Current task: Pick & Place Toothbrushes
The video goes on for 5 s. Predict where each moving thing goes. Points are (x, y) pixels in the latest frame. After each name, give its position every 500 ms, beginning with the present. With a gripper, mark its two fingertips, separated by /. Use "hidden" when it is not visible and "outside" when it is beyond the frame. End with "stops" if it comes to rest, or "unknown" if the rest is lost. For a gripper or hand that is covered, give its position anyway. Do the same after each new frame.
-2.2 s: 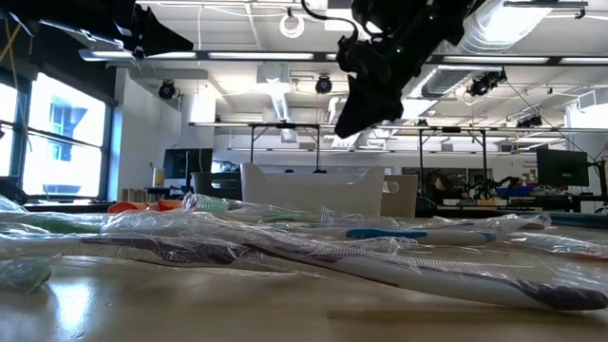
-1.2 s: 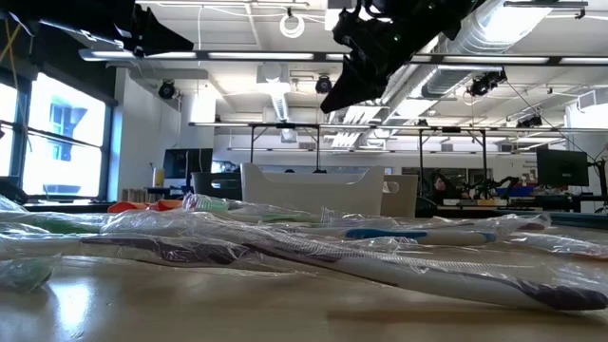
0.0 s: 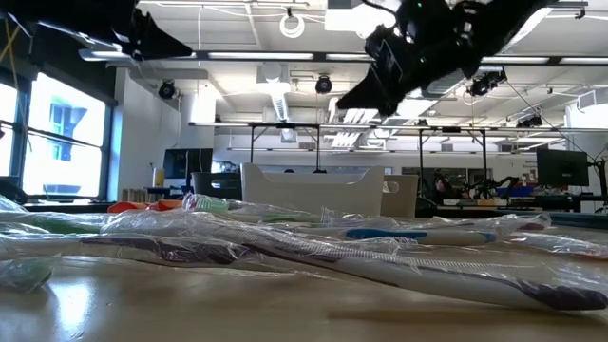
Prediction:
robot's left gripper: (193, 53)/(194, 53) (192, 58)/(192, 58) (189, 66)/(189, 66) (186, 73)/(186, 72) (188, 70)/(188, 69) (198, 114)/(198, 114) (220, 103)/(220, 102) (222, 99)/(222, 98) (222, 106)/(223, 105) (223, 142)/(221, 137) (204, 172)/(200, 167)
robot's right gripper: (339, 107)/(339, 107) (356, 107)/(356, 107) (358, 101)/(358, 101) (373, 69)/(373, 69) (378, 56)/(378, 56) (378, 65)/(378, 65) stops

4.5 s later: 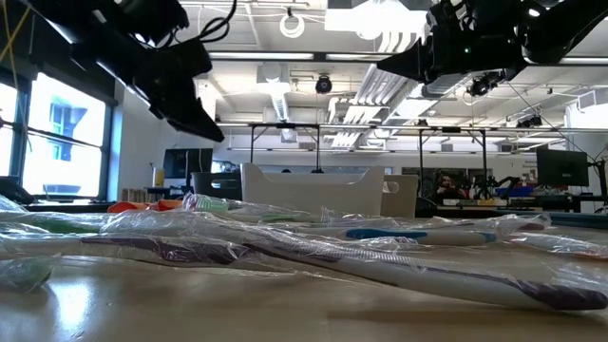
green and white wrapped toothbrush: (257, 210) (257, 210) (257, 210) (257, 210) (257, 210) (257, 210) (258, 209) (258, 209) (256, 210) (252, 203) (247, 191)
robot's left gripper: (224, 140)/(222, 135) (206, 170)/(202, 166) (197, 177)/(193, 173) (197, 178)/(193, 173) (200, 174)/(196, 170) (190, 218)/(184, 217) (194, 229)/(187, 229) (180, 231)/(174, 229) (170, 231)/(170, 231) (169, 229)/(169, 229) (191, 195)/(191, 195)

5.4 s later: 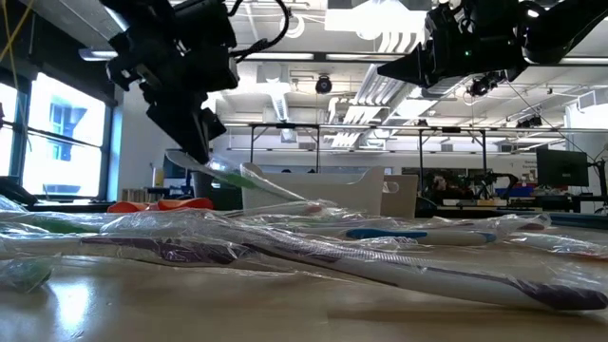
green and white wrapped toothbrush: (243, 181) (273, 138) (278, 122) (266, 127) (239, 129) (235, 139) (231, 165) (231, 178) (231, 185) stops
robot's left gripper: (206, 159)/(206, 159) (238, 114)/(238, 114) (258, 102)/(258, 102) (249, 113)/(249, 113) (217, 117)/(217, 117) (219, 139)/(219, 139) (216, 160)/(216, 160) (218, 168)/(218, 168) (222, 183)/(222, 183) (225, 184)/(225, 184) (226, 180)/(231, 179)

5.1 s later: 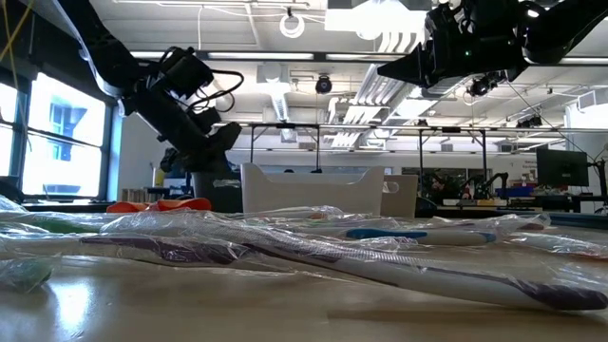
robot's left gripper: (227, 179)/(233, 177) (227, 179)/(234, 177) (240, 171)/(246, 169) (229, 173)/(235, 172) (233, 167)/(239, 166) (233, 167)/(239, 166) (233, 167)/(239, 166) (225, 144)/(230, 144) (211, 129)/(215, 126) (212, 123)/(214, 121) (226, 111)/(229, 106)

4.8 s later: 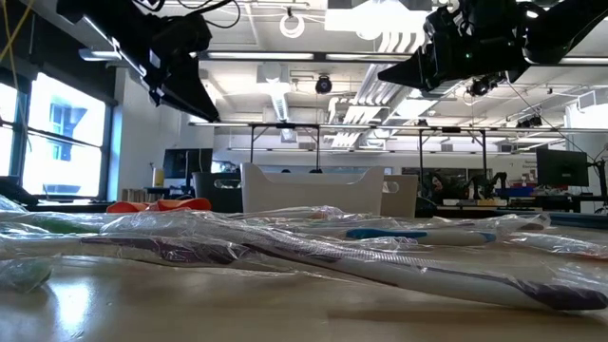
orange and white wrapped toothbrush: (82, 219) (82, 219) (82, 219) (82, 219) (82, 219) (82, 219) (82, 219) (81, 218) (81, 218) (80, 218) (120, 175)
robot's left gripper: (217, 119)/(220, 116) (228, 107)/(232, 103) (202, 128)/(207, 122) (129, 169)/(136, 168) (126, 188)/(133, 189) (107, 215)/(113, 217) (102, 223)/(108, 226) (100, 225)/(103, 226) (99, 226)/(100, 227) (107, 218)/(108, 219) (123, 186)/(124, 187)

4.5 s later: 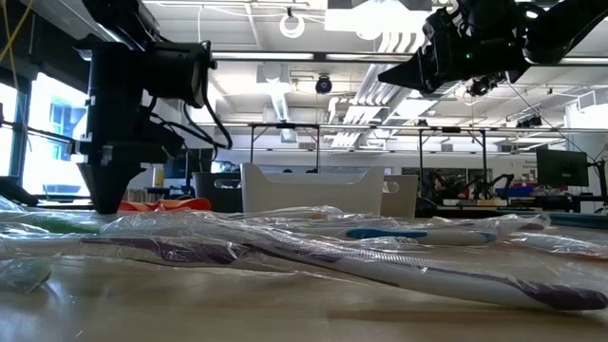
orange and white wrapped toothbrush: (80, 218) (120, 175) (190, 127) (284, 77) (325, 50) (353, 49) (359, 49) (365, 49) stops
robot's left gripper: (107, 218)/(108, 219) (123, 186)/(124, 187) (221, 122)/(222, 122) (299, 70)/(300, 69) (334, 42)/(335, 41) (358, 42)/(359, 41) (359, 42)/(359, 41) (368, 39)/(368, 38) (370, 43)/(370, 42) stops
robot's right gripper: (379, 78)/(379, 78) (379, 77)/(379, 77) (379, 77)/(379, 77) (379, 77)/(379, 77) (379, 77)/(379, 77) (378, 75)/(378, 75) (363, 67)/(365, 71) (362, 57)/(363, 63) (362, 54)/(362, 57) stops

